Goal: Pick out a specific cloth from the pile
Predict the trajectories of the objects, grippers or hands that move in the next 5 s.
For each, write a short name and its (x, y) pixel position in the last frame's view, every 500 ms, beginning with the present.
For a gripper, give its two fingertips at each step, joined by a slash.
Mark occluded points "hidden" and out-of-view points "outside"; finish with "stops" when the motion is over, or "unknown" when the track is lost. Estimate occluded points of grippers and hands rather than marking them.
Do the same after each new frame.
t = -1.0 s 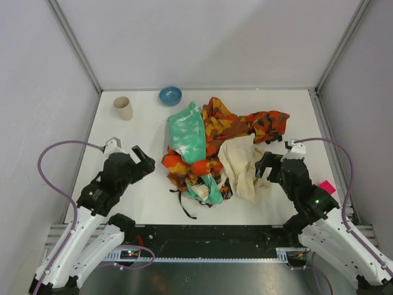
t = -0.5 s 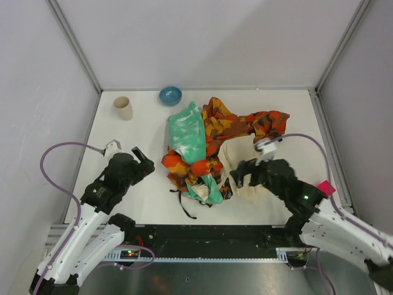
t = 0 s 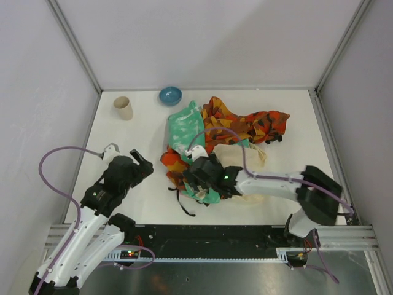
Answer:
grey cloth: hidden hidden hidden (206, 128) (214, 127) (214, 127) (214, 127) (214, 127) (214, 127) (216, 128) (221, 129)
green and white cloth: (192, 144) (193, 136) (201, 124) (224, 110) (244, 101) (243, 101) (242, 103) (247, 101) (247, 101) (247, 106) (249, 101)
orange camouflage cloth: (223, 134) (225, 130) (227, 125) (241, 127) (249, 126) (247, 127) (249, 126) (258, 120) (259, 119) (267, 105) (271, 98)
cream cloth: (241, 170) (237, 171) (247, 148) (263, 131) (278, 141) (279, 144) (283, 144) (288, 136) (288, 136) (288, 136) (281, 136)
pink patterned cloth: hidden hidden hidden (209, 151) (222, 140) (219, 141) (219, 141) (224, 141) (226, 137) (242, 118) (258, 114)
black, orange and white patterned cloth: (214, 189) (208, 183) (218, 176) (253, 162) (262, 158) (261, 160) (261, 158) (259, 154) (259, 154) (260, 155) (279, 150)
left gripper: (133, 151)/(152, 167) (133, 151)/(152, 167) (130, 151)/(149, 167) (133, 146)/(152, 164) (139, 143)/(156, 162) (141, 142)/(158, 161) (138, 144)/(156, 161) (137, 146)/(156, 162) (138, 146)/(157, 163) (145, 143)/(160, 163) (169, 126)/(179, 148)
right gripper: (187, 183)/(198, 192) (178, 169)/(183, 174) (202, 131)/(207, 136) (249, 95)/(254, 95) (275, 103)/(278, 106) (273, 100)/(283, 102) (249, 96)/(281, 95) (189, 143)/(206, 156) (205, 147)/(215, 155) (222, 104)/(228, 107) (281, 102)/(284, 106)

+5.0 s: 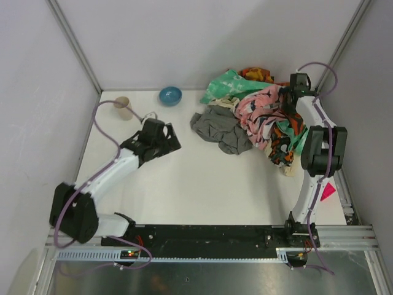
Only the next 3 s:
grey cloth: (222, 129) (222, 129) (223, 131) (211, 137) (159, 143) (155, 182) (159, 179)
left gripper: (170, 125)/(180, 147) (202, 109)/(206, 128) (218, 113)/(216, 127) (206, 122)/(202, 130) (149, 129)/(148, 136) (153, 144)/(164, 165) (155, 142)/(166, 166)
right gripper: (284, 102)/(287, 106) (285, 99)/(287, 106) (286, 85)/(282, 104) (284, 105)/(298, 113) (259, 145)/(273, 151) (256, 163)/(270, 169) (258, 168)/(273, 173)

